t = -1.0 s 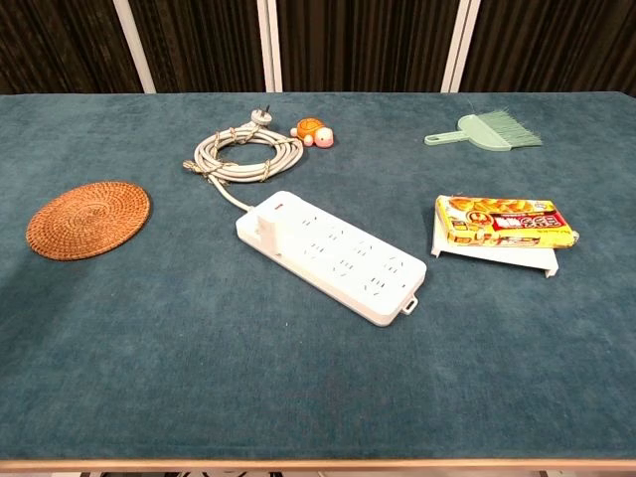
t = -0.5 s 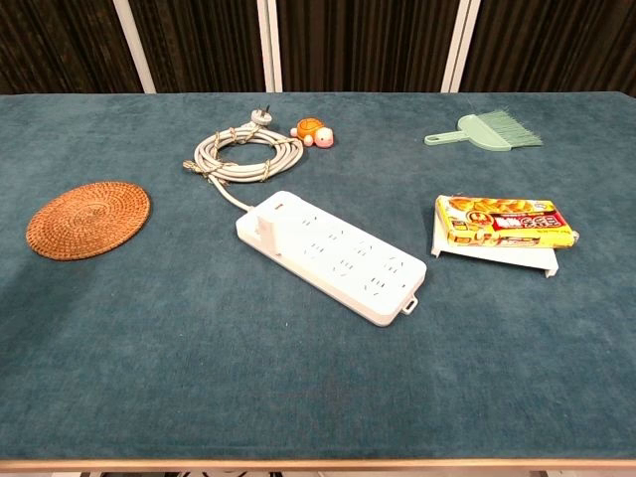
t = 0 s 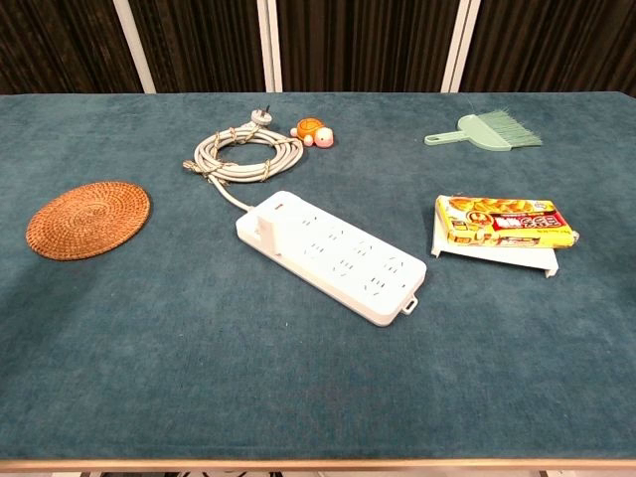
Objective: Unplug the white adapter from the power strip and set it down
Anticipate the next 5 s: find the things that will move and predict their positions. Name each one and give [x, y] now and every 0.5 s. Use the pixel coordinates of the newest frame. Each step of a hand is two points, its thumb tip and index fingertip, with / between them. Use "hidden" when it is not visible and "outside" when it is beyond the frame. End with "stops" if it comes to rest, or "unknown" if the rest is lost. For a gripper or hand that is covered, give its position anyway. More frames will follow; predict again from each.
white adapter: [279, 226] [279, 226] [279, 226] [279, 226] [279, 226] [281, 222] [282, 221] [283, 220] [285, 220] [286, 218] [289, 214]
left robot hand: outside outside [157, 200]/[223, 66] [217, 207]/[281, 91] [245, 218]/[312, 111] [262, 234]/[329, 133] [279, 249]/[342, 162] [279, 254]/[331, 186] [272, 253]/[315, 199] [275, 250]/[311, 206] [280, 246]/[313, 204]
right robot hand: outside outside [507, 315]/[425, 233] [451, 323]/[380, 257] [424, 308]/[356, 276] [419, 306]/[353, 275] [419, 309]/[354, 278] [422, 312]/[358, 282] [424, 315]/[359, 283] stops

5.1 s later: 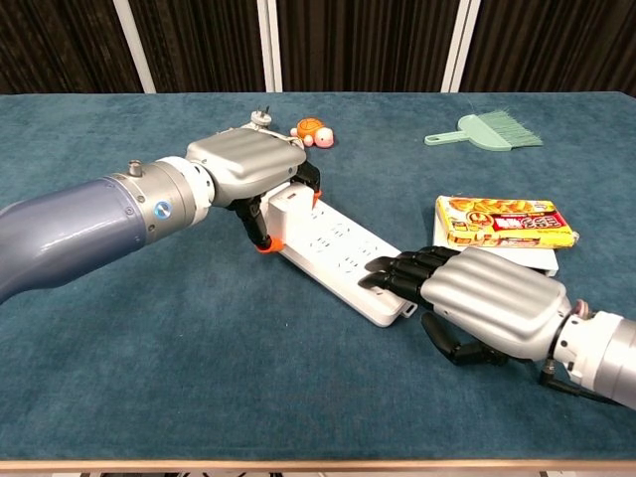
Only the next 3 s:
white adapter: [290, 214] [292, 208] [294, 186] [265, 153] [197, 192] [148, 228] [139, 235]
left robot hand: [281, 245]/[313, 203] [282, 240]/[316, 196] [286, 220]/[319, 175] [260, 190]/[287, 142] [194, 225]/[219, 182] [124, 231]/[162, 142] outside
right robot hand: [427, 318]/[360, 283] [422, 323]/[357, 287] [418, 324]/[353, 290] [434, 292]/[367, 266] [527, 167]/[456, 123] outside outside

